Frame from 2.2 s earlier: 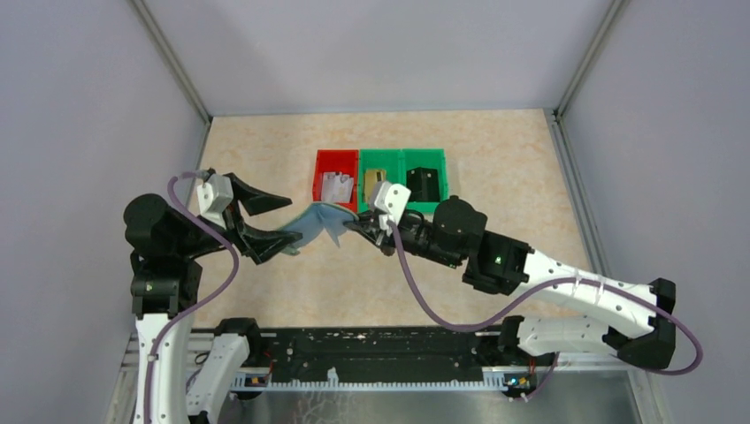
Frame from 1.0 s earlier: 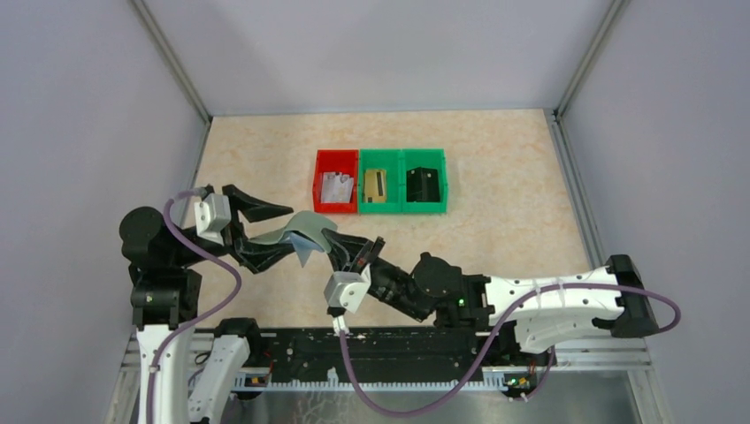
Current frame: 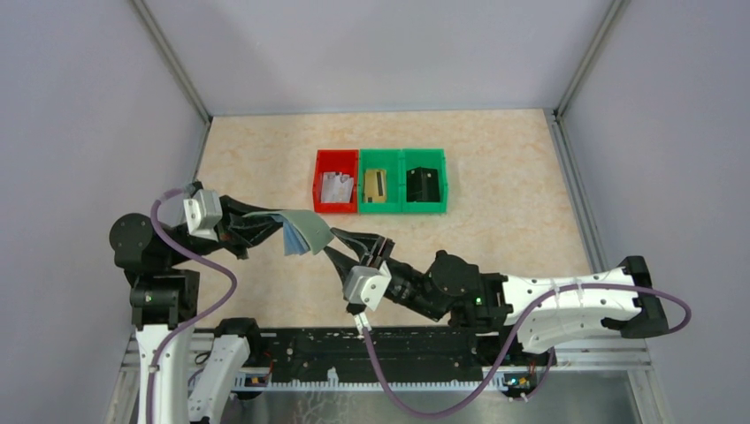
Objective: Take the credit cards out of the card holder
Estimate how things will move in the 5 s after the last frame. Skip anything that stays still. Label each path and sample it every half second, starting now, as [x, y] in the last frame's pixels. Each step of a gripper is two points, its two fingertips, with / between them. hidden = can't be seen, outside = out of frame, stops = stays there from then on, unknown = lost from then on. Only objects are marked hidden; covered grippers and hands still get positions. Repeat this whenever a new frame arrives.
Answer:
pale green card holder: [299, 230] [299, 232] [298, 233] [295, 232] [294, 234] [295, 233] [296, 235] [298, 237] [303, 238] [309, 238] [302, 244]
robot's left gripper: [293, 214]/[293, 214] [293, 215]/[293, 215] [293, 216]/[293, 216] [293, 217]/[293, 217] [293, 217]/[293, 217] [293, 217]/[293, 217] [293, 218]/[293, 218] [293, 222]/[293, 222] [291, 209]/[297, 242] [292, 209]/[299, 247] [295, 202]/[301, 235]
robot's right gripper: [323, 245]/[330, 230] [319, 251]/[327, 230] [315, 256]/[323, 233] [306, 251]/[313, 233] [303, 258]/[310, 237] [306, 250]/[314, 230] [310, 246]/[319, 227] [310, 231]/[316, 218] [310, 224]/[312, 221] [334, 220]/[336, 217] [311, 231]/[312, 229]

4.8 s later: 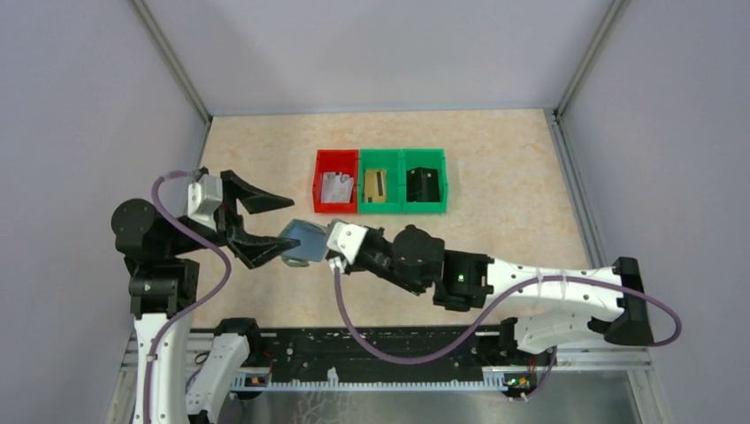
pale green card holder: [306, 241] [293, 251] [288, 259] [284, 261] [284, 253] [289, 235] [292, 228] [302, 236] [306, 247] [310, 248] [315, 235]
robot's left gripper: [293, 201]/[299, 238] [299, 223]/[301, 243] [300, 243]/[300, 245] [299, 239]/[299, 241] [299, 228]/[299, 228] [293, 204]/[293, 204] [287, 183]/[294, 203] [292, 182]/[297, 219] [300, 222]/[301, 239] [302, 238]/[302, 238] [304, 228]/[304, 228]
robot's right gripper: [326, 228]/[327, 226] [308, 238]/[308, 235] [303, 251]/[303, 249] [298, 255]/[297, 252] [315, 254]/[318, 234] [315, 220]/[313, 204] [310, 209]/[310, 208] [309, 211]/[309, 210] [299, 237]/[299, 235] [300, 234]/[300, 232] [321, 229]/[326, 213]

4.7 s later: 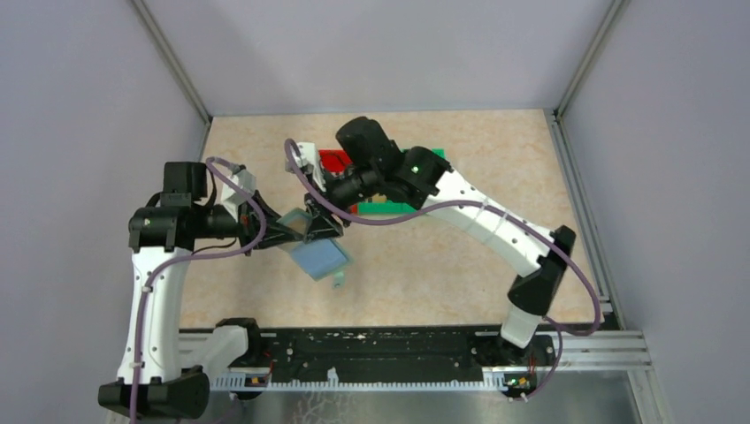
pale green card holder: [312, 245] [318, 227] [320, 241] [323, 241] [328, 240] [330, 242] [331, 243] [331, 246] [323, 246] stops
robot's left gripper: [303, 233]/[303, 234] [303, 218]/[303, 218] [302, 218]/[301, 225] [301, 224]/[298, 237] [300, 229]/[299, 235] [299, 229]/[298, 234] [299, 232]/[298, 234] [298, 235]/[298, 236] [301, 239]/[299, 248] [301, 239]/[301, 240] [300, 237]/[300, 237]
robot's right gripper: [303, 239]/[303, 224] [316, 218]/[317, 212] [322, 233]/[322, 232] [327, 230]/[327, 229] [332, 227]/[332, 226] [336, 231]/[336, 230] [337, 233]/[336, 232] [337, 234]/[337, 233] [328, 228]/[328, 227] [318, 238]/[314, 227] [345, 209]/[351, 176]

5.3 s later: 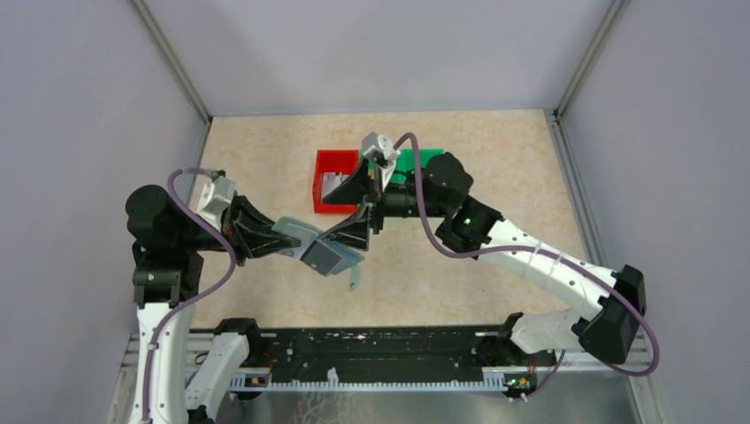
pale green card holder: [318, 246] [318, 245] [317, 243] [317, 243] [317, 246] [318, 252] [319, 253] [323, 228] [322, 219] [321, 211] [319, 208]
robot's left gripper: [300, 238]/[300, 238] [301, 239]/[301, 239] [301, 235]/[301, 235] [300, 235]/[300, 236] [301, 235]/[299, 243] [301, 236]/[300, 239] [302, 246]/[301, 248] [304, 221]/[304, 221] [303, 208]/[303, 208] [302, 204]/[302, 204] [301, 202]/[301, 202]
robot's right gripper: [319, 234]/[322, 200] [311, 239]/[309, 213] [341, 214]/[342, 175] [299, 236]/[299, 228] [303, 239]/[303, 237] [310, 248]/[309, 247] [311, 250]/[310, 249] [333, 199]/[338, 180] [321, 228]/[323, 217] stops

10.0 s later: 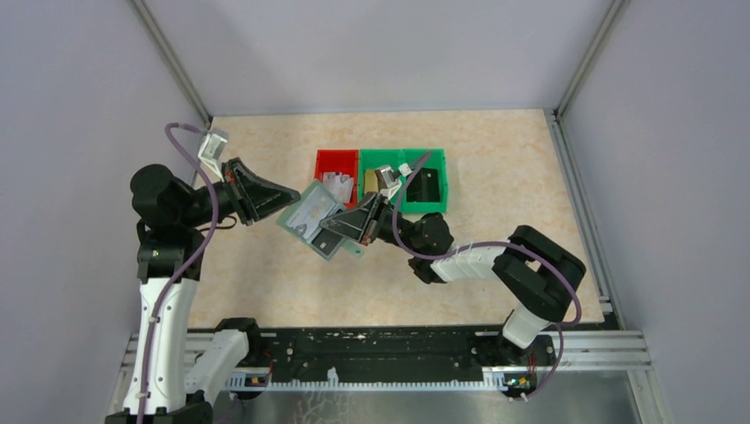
pale green card holder: [320, 220] [319, 217] [319, 215] [317, 211] [311, 196] [306, 193] [305, 195] [305, 197] [312, 209] [312, 212] [313, 219]
robot's left gripper: [299, 194]/[299, 194] [302, 204]/[303, 207] [302, 208]/[303, 209] [300, 196]/[300, 196] [296, 188]/[296, 188] [294, 187]/[294, 187] [290, 183]/[290, 183] [292, 191]/[292, 191] [295, 201]/[295, 201] stops
robot's right gripper: [319, 221]/[319, 221] [320, 221]/[319, 221] [318, 222]/[318, 222] [320, 218]/[317, 215] [312, 208]/[307, 204] [304, 203]/[300, 201] [309, 209]/[301, 205] [311, 210]/[300, 204] [307, 218]/[309, 199] [314, 219]/[321, 207] [321, 220]/[340, 183]

